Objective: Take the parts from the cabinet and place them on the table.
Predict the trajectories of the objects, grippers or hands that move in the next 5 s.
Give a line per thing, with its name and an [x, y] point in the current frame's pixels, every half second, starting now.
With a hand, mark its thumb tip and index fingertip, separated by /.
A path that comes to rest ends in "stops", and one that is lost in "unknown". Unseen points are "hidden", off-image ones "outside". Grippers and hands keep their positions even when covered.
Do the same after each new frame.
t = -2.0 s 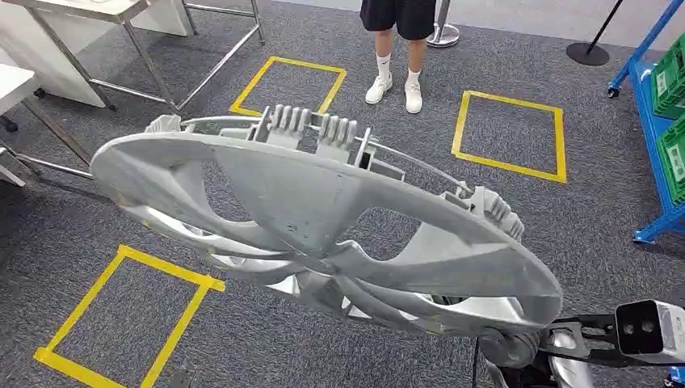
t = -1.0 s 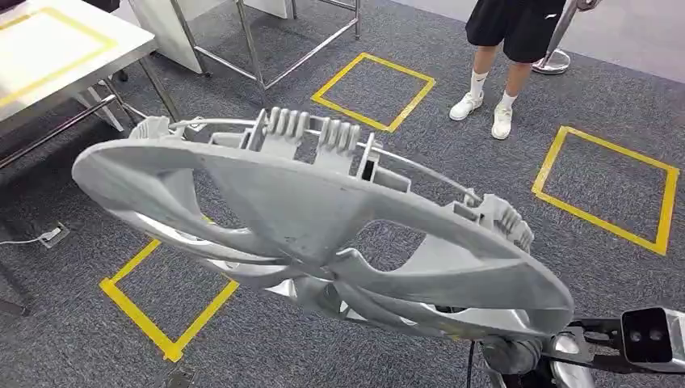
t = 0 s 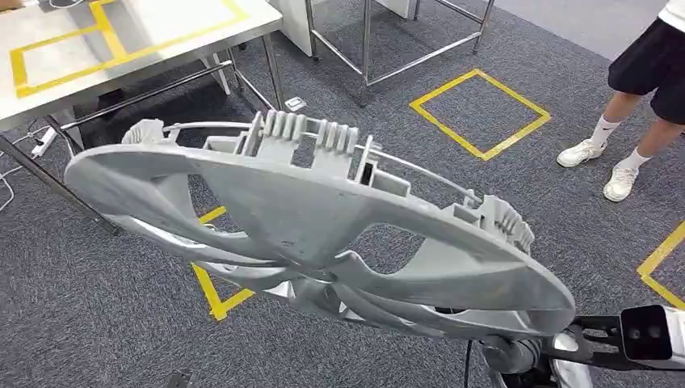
silver plastic hubcap: [320, 234] [316, 227] [325, 229] [315, 230] [309, 237] [309, 231] [318, 228] [319, 233] [317, 239] [312, 240] [308, 245]

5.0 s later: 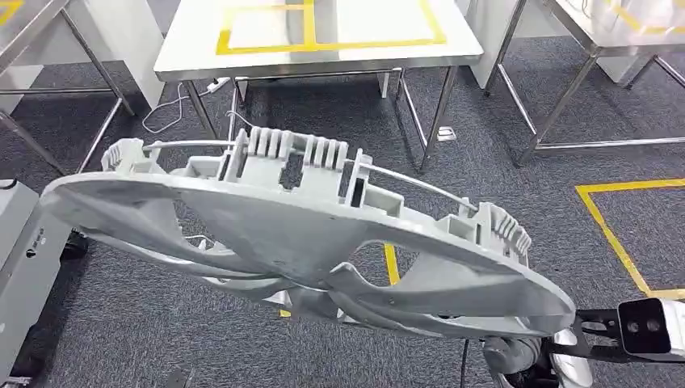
silver plastic hubcap: [308, 245] [306, 244] [303, 246] [300, 248] [298, 249] [297, 250] [293, 253] [289, 256] [288, 256] stops

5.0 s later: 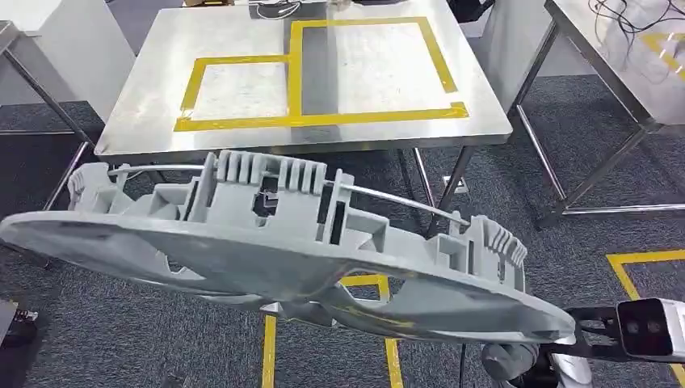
silver plastic hubcap: [288, 262] [291, 256] [291, 257] [292, 248] [292, 250] [292, 253] [291, 254] [288, 253] [286, 251] [291, 232] [346, 190]
right robot hand: [488, 355]/[505, 303] [488, 353]/[505, 300] [486, 352]/[500, 299] [485, 345]/[500, 293] [483, 346]/[498, 294] [482, 347]/[496, 295] [481, 346]/[495, 295] [481, 344]/[495, 293] [481, 342]/[495, 290] [475, 328]/[487, 272] [458, 292]/[477, 226]

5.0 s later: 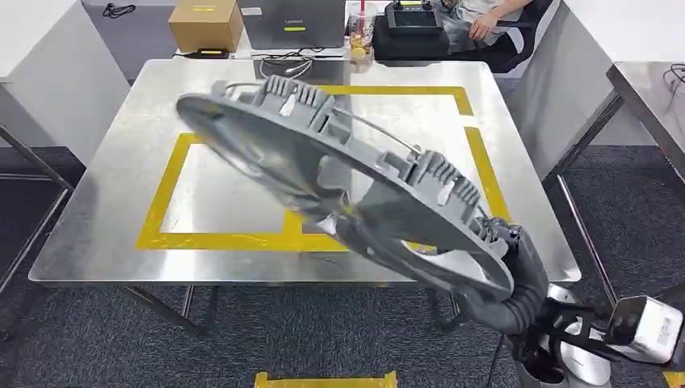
silver plastic hubcap: [346, 190] [389, 176] [431, 162] [460, 158] [463, 168] [443, 169] [410, 172] [392, 179] [387, 188] stops
right robot hand: [458, 292]/[477, 226] [457, 261]/[466, 208] [456, 230]/[454, 189] [457, 214]/[449, 181] [461, 221]/[450, 188] [444, 221]/[432, 191] [423, 225]/[408, 194] [414, 225]/[394, 188] [411, 222]/[388, 174] [422, 211]/[422, 152] [435, 208]/[454, 139]

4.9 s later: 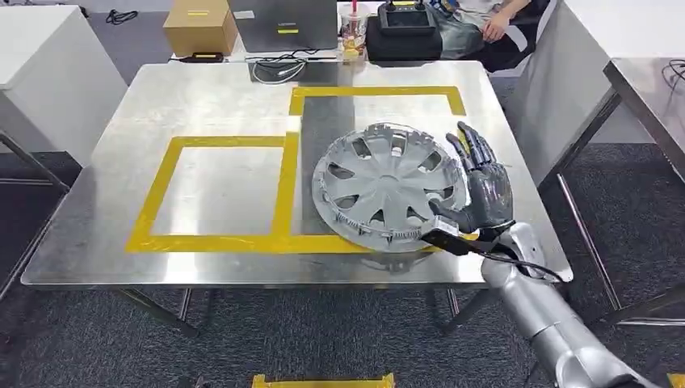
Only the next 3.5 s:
silver plastic hubcap: [390, 188] [384, 187] [381, 181] [384, 168] [388, 156] [380, 140] [378, 126] [378, 108]
right robot hand: [431, 203]/[448, 135] [451, 229]/[474, 154] [467, 247]/[492, 172] [478, 250]/[499, 185] [489, 253]/[506, 199] [487, 265]/[500, 219] [469, 299]/[477, 260] [466, 332]/[471, 298]

